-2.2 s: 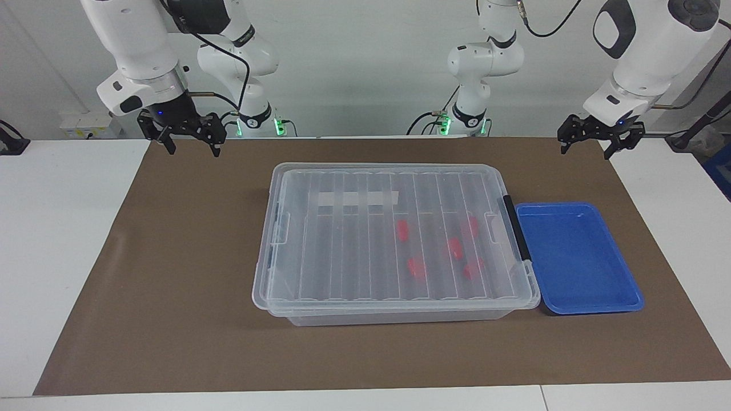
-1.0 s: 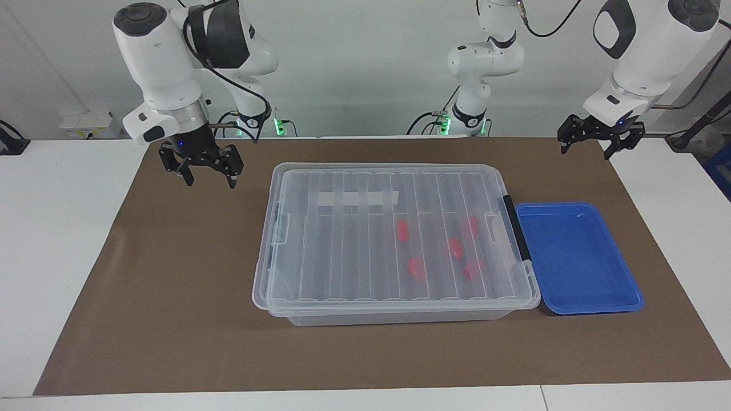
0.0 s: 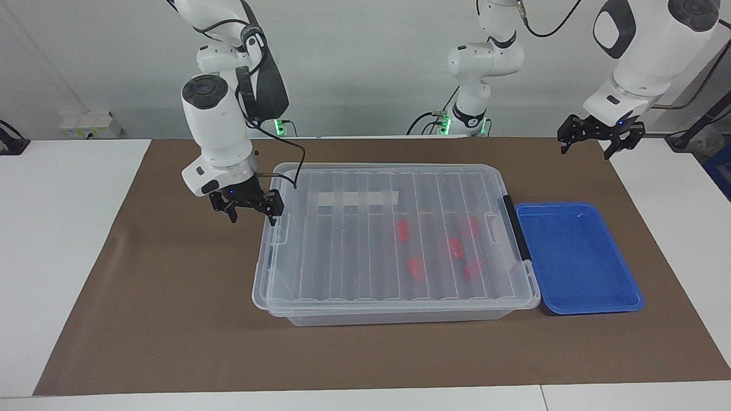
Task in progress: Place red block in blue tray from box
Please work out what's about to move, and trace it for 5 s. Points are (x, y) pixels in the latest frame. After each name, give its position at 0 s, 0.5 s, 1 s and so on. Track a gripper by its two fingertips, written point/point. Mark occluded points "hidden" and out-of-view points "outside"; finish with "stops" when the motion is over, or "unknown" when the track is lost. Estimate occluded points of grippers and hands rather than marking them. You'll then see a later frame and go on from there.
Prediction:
clear plastic lid: (391, 235) (390, 235) (371, 235) (339, 235) (317, 235) (296, 235) stops
red block: (453, 248) (453, 248) (453, 248) (453, 248) (453, 248) (453, 248) (453, 248) (453, 248) (453, 248) (454, 249) (474, 230)
robot's left gripper: (567, 150)/(607, 154) (567, 150)/(607, 154) (567, 150)/(607, 154) (567, 150)/(607, 154) (566, 150)/(607, 154) (532, 170)/(568, 163) (467, 212)/(497, 201) (450, 235)/(477, 224) (441, 254)/(466, 244) (446, 254)/(460, 248) (460, 238)/(470, 233)
robot's right gripper: (239, 219)/(274, 222) (247, 223)/(282, 224) (221, 225)/(257, 226) (188, 229)/(226, 227) (158, 231)/(197, 225) (145, 231)/(184, 224) (143, 220)/(183, 215) (163, 190)/(204, 193) (172, 168)/(213, 173) stops

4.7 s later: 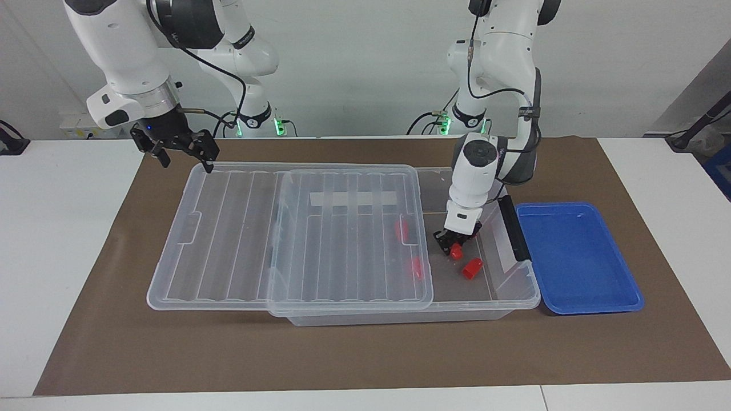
clear plastic lid: (296, 235) (296, 235) (296, 235) (296, 235) (296, 235) (296, 235) (296, 235) (305, 235) (321, 235) (374, 235) (388, 235)
red block: (455, 250) (485, 219) (517, 210) (566, 231) (569, 236) (559, 236) (555, 235) stops
robot's left gripper: (449, 252)/(459, 248) (471, 223)/(481, 217) (554, 213)/(567, 210) (567, 237)/(579, 236) (562, 236)/(573, 235) (550, 236)/(561, 235) (545, 235)/(564, 234) (552, 218)/(586, 217) (561, 175)/(601, 175) (558, 155)/(599, 155) (559, 164)/(599, 164)
robot's right gripper: (168, 164)/(208, 169) (169, 164)/(209, 169) (171, 164)/(211, 169) (159, 187)/(185, 190) (153, 215)/(153, 215) (154, 226)/(154, 226) (157, 227)/(158, 227) (174, 229)/(174, 229) (202, 229)/(203, 229) (248, 224)/(248, 224) (262, 218)/(262, 218)

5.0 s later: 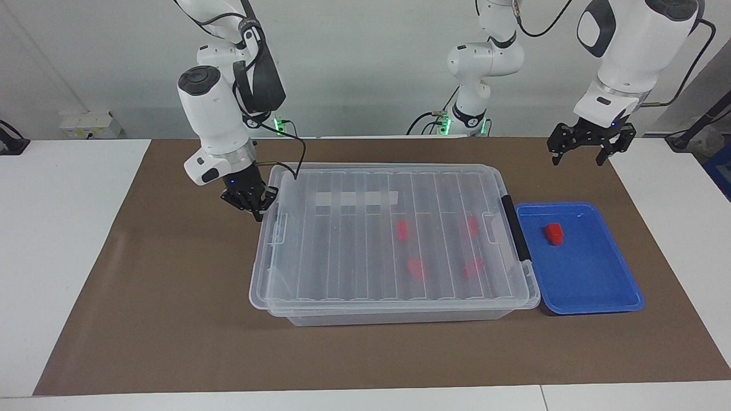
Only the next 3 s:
robot's left gripper: (558, 165)/(599, 164) (555, 166)/(595, 166) (547, 166)/(586, 167) (545, 166)/(584, 168) (544, 166)/(583, 168) (547, 168)/(586, 170) (545, 178)/(584, 180)
robot's right gripper: (262, 218)/(263, 218) (261, 218)/(261, 218) (227, 210)/(232, 211) (178, 185)/(211, 191) (167, 157)/(207, 163) stops

